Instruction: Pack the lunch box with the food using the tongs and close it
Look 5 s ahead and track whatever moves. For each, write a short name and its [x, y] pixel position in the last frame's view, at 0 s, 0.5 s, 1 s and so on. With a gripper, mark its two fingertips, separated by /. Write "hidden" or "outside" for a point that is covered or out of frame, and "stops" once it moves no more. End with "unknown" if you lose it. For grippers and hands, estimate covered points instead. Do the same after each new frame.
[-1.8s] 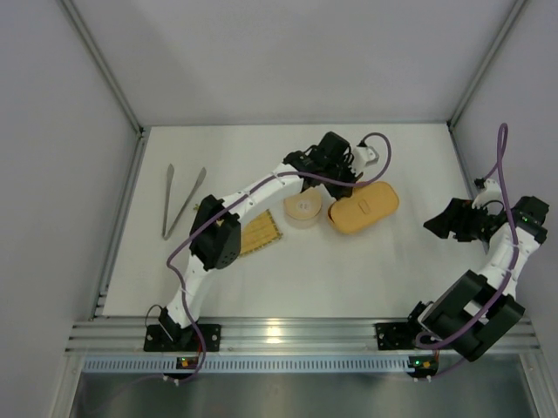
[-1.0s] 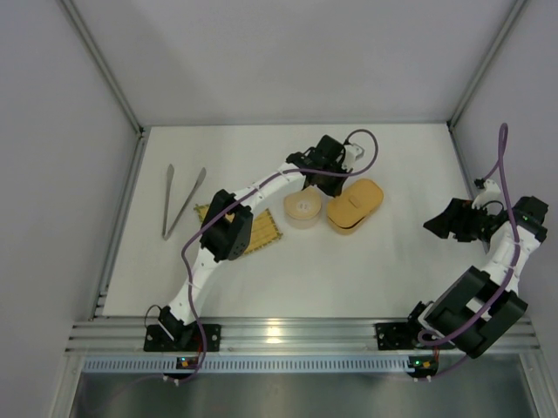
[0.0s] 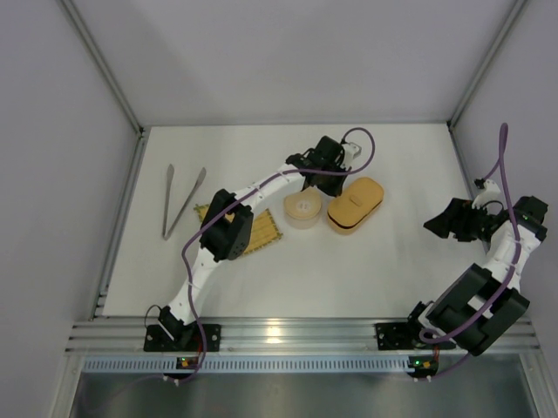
robot's left gripper: [340, 194]/[340, 194] [341, 196]/[341, 196] [338, 198]/[338, 198] [336, 200]/[336, 200] [335, 201]/[335, 201] [327, 194]/[340, 204] [348, 177]/[351, 195] [350, 198]/[345, 217] [320, 176]/[326, 192] [259, 144]/[270, 160] [251, 161]/[263, 173]
robot's right gripper: [425, 224]/[443, 226] [425, 225]/[443, 226] [425, 224]/[442, 226] [425, 224]/[442, 226] [425, 224]/[443, 226] [424, 224]/[442, 225] [421, 224]/[438, 225] [419, 224]/[436, 224] [370, 217]/[387, 206] [355, 220]/[372, 208] [348, 209]/[364, 195]

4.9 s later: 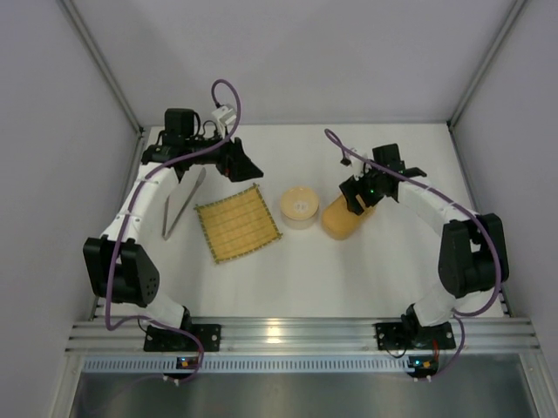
robot's left gripper: [251, 161]/[263, 173] [250, 160]/[262, 172] [245, 161]/[257, 172] [241, 163]/[254, 174] [241, 164]/[254, 174] [241, 164]/[254, 175] [241, 164]/[254, 175] [241, 164]/[254, 175] [241, 164]/[254, 175] [241, 165]/[254, 176] [241, 169]/[254, 179]
robot's right gripper: [349, 209]/[365, 194] [344, 215]/[358, 199] [341, 216]/[355, 200] [340, 217]/[354, 201] [339, 218]/[354, 203] [345, 219]/[358, 207] [355, 218]/[363, 211] [359, 215]/[364, 211] [359, 215]/[364, 211] [363, 203]/[371, 200] [374, 214]/[386, 214]

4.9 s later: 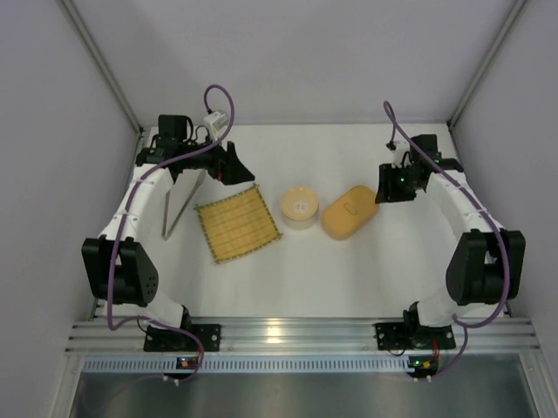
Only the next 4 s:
orange oblong lunch box lid: [350, 210] [349, 210] [346, 207] [345, 201] [340, 201] [335, 206] [329, 212] stops
orange oblong lunch box base: [350, 213] [348, 213] [346, 211] [344, 205] [339, 205] [334, 210] [329, 215] stops
robot's left gripper: [241, 167]/[254, 177] [240, 172]/[254, 181] [240, 175]/[253, 185] [241, 184]/[255, 190] [245, 188]/[259, 194] [253, 193]/[267, 200] [265, 192]/[280, 200] [272, 189]/[287, 197] [236, 150]/[254, 158]
robot's right gripper: [377, 201]/[388, 201] [368, 219]/[379, 221] [361, 210]/[370, 213] [358, 190]/[370, 192] [351, 182]/[357, 181] [340, 184]/[344, 182] [329, 190]/[332, 188] [327, 195]/[335, 191] [346, 156]/[367, 148]

